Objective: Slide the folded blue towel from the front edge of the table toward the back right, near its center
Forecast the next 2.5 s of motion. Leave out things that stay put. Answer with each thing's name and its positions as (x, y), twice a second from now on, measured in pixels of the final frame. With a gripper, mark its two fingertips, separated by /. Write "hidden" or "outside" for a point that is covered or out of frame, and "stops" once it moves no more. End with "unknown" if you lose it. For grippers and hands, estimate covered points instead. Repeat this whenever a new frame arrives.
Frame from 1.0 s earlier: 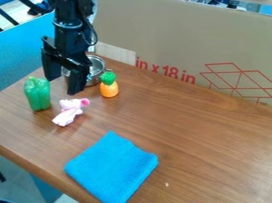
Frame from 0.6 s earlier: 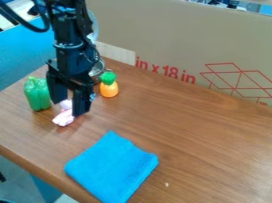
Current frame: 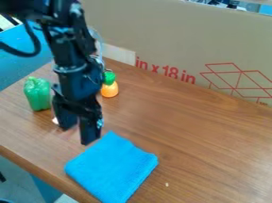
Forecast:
folded blue towel: (111, 168) (111, 168) (111, 168) (131, 149) (155, 128) (161, 125)
black robot gripper: (68, 128)/(90, 142) (89, 156)/(107, 177) (88, 167)/(106, 190) (110, 147)/(129, 165) (136, 124)/(156, 137) (141, 118)/(160, 130)

